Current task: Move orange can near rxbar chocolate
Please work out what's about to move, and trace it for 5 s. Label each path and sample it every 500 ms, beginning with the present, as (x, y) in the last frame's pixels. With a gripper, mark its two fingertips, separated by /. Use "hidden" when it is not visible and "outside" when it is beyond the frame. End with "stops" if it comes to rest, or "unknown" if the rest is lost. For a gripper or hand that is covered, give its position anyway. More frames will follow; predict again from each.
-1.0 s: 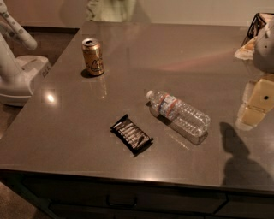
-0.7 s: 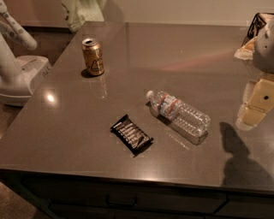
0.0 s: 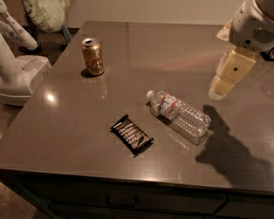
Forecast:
orange soda can: (93, 57) (93, 57) (93, 57) (93, 57) (93, 57) (93, 57) (93, 57) (93, 56) (95, 53) (99, 51) (104, 50)
robot gripper with yellow fingers: (215, 96)/(218, 36) (180, 73)/(193, 24) (153, 64)/(171, 22) (129, 63)/(149, 25) (106, 62)/(127, 28) (88, 64)/(110, 32) (81, 63)/(102, 35) (80, 61)/(98, 38) (86, 56)/(96, 43) (90, 54)/(100, 40) (97, 54)/(105, 39)

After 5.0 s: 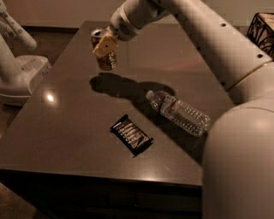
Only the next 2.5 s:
orange soda can: (104, 50) (112, 59) (119, 69) (116, 81) (112, 89) (113, 93)
robot gripper with yellow fingers: (97, 54)/(105, 39) (106, 64)/(113, 45) (114, 77)/(119, 53) (113, 87)/(117, 62) (109, 97)/(112, 70) (109, 101)/(113, 75)

